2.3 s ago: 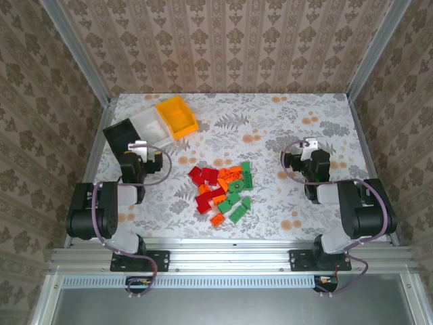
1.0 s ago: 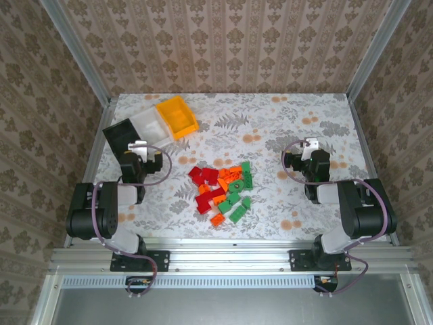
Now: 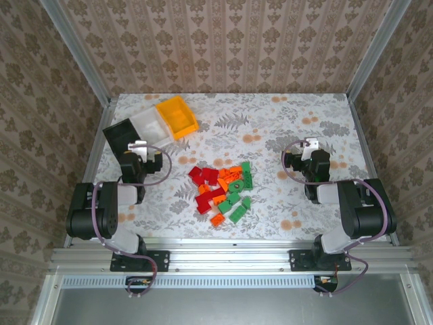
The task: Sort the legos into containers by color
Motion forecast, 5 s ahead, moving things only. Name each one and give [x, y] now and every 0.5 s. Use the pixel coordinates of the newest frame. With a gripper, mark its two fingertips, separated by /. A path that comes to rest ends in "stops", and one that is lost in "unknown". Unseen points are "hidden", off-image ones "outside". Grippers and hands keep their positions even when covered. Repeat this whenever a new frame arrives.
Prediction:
black, white and yellow joined bins: [151, 128] [151, 128] [151, 128] [151, 128] [151, 128] [153, 128] [156, 127] [176, 130] [200, 133] [207, 134] [208, 134]
robot's left gripper: [133, 152]/[156, 153] [133, 152]/[156, 153] [132, 152]/[155, 153] [115, 107]/[140, 100] [171, 101]/[190, 92] [186, 113]/[198, 107] [195, 119]/[200, 117] [213, 134]/[217, 133] [246, 139]/[249, 139] [249, 140]/[270, 136] [211, 121]/[232, 119]
robot's right gripper: [287, 150]/[309, 149] [287, 150]/[309, 149] [287, 150]/[309, 149] [287, 150]/[309, 149] [287, 150]/[309, 149] [287, 150]/[309, 149] [287, 150]/[309, 149] [287, 150]/[309, 149] [287, 150]/[309, 149] [284, 136]/[309, 135] [264, 147]/[275, 151]

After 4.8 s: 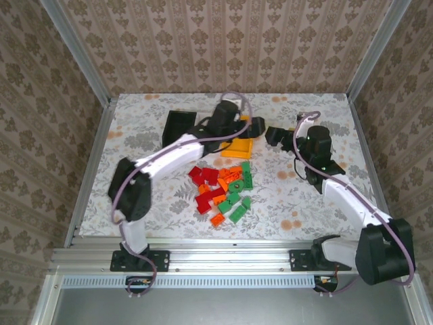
robot's left gripper: [240, 126]/[262, 125] [170, 156]/[191, 151] [158, 183]/[177, 175] [158, 185]/[177, 177] [158, 186]/[177, 178] [158, 187]/[177, 179] [158, 187]/[177, 179] [158, 187]/[177, 179] [157, 188]/[176, 180] [157, 198]/[174, 186] [160, 198]/[175, 186]
robot's right gripper: [269, 128]/[289, 130] [251, 173]/[264, 173] [251, 187]/[265, 185] [244, 187]/[259, 184] [238, 184]/[254, 181] [242, 183]/[256, 180] [243, 182]/[257, 180] [247, 182]/[256, 181] [251, 173]/[257, 172] [239, 142]/[245, 141] [230, 133]/[240, 132]

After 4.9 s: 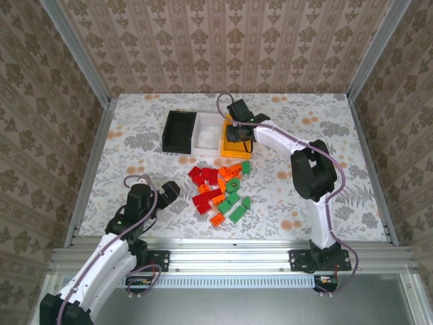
robot's left gripper: [159, 198]/[175, 186] [165, 196]/[180, 187] [188, 187]/[200, 190] [194, 205]/[207, 212] [195, 209]/[209, 216] [197, 210]/[211, 217] [200, 204]/[213, 210] [202, 207]/[210, 211] [202, 207]/[209, 211] [201, 202]/[207, 205] [183, 142]/[189, 142]
robot's right gripper: [231, 135]/[239, 134] [236, 144]/[246, 142] [251, 179]/[261, 176] [250, 176]/[261, 174] [250, 175]/[261, 173] [250, 174]/[262, 172] [250, 173]/[262, 171] [250, 172]/[261, 169] stops

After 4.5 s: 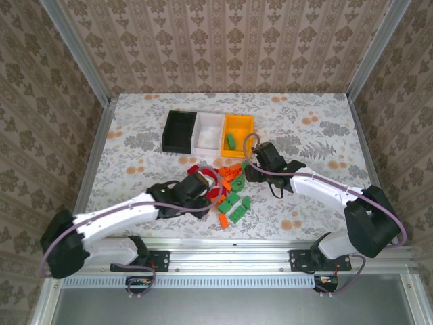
long orange brick: [225, 184] [225, 184] [225, 184] [225, 184] hidden hidden hidden hidden [213, 140] stops
robot's left gripper: [201, 201]/[207, 205] [183, 141]/[189, 141] [182, 130]/[188, 130] [176, 127]/[191, 126] [170, 175]/[189, 168] [168, 179]/[185, 171] [167, 179]/[183, 172] [166, 180]/[183, 173] [169, 182]/[185, 174] [170, 182]/[185, 174] [177, 184]/[196, 179]
robot's right gripper: [249, 171]/[261, 169] [247, 171]/[259, 169] [246, 173]/[257, 171] [242, 177]/[253, 174] [220, 180]/[227, 176] [221, 182]/[228, 178] [220, 181]/[225, 178] [221, 177]/[225, 174] [212, 137]/[216, 136] [207, 132]/[215, 129] [220, 148]/[230, 144]

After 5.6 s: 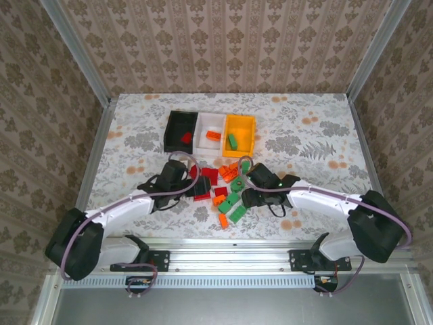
long green brick: [237, 214] [238, 213] [242, 206] stops
robot's left gripper: [187, 186]/[207, 184] [192, 186]/[212, 185] [192, 185]/[213, 184] [195, 185]/[215, 184] [195, 186]/[216, 185] [195, 185]/[215, 184] [194, 183]/[215, 182] [182, 178]/[203, 176] [172, 183]/[194, 178] [172, 183]/[194, 178] [179, 174]/[195, 167]
robot's right gripper: [247, 199]/[259, 196] [241, 203]/[252, 200] [248, 198]/[258, 195] [258, 197]/[268, 196] [259, 198]/[268, 198] [258, 198]/[269, 196] [259, 196]/[266, 195] [254, 183]/[260, 181] [235, 145]/[242, 143] [231, 139]/[242, 136] [237, 146]/[249, 143]

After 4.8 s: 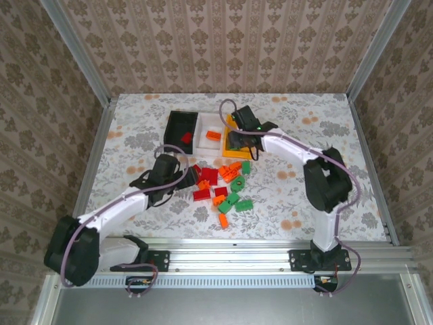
rounded red brick: [197, 178] [198, 179] [198, 180] [197, 180] hidden hidden hidden hidden hidden [175, 140] [175, 140]
robot's left gripper: [174, 180]/[193, 174] [188, 174]/[201, 168] [191, 174]/[202, 170] [188, 178]/[199, 174] [179, 191]/[190, 187] [178, 185]/[191, 182] [181, 185]/[188, 184] [174, 131]/[181, 129] [177, 128]/[183, 127] [174, 127]/[190, 125] [189, 168]/[203, 169]
robot's right gripper: [233, 140]/[245, 137] [245, 157]/[257, 155] [245, 156]/[257, 154] [245, 157]/[257, 155] [243, 158]/[255, 156] [243, 158]/[255, 156] [243, 158]/[255, 156] [245, 165]/[256, 163] stops

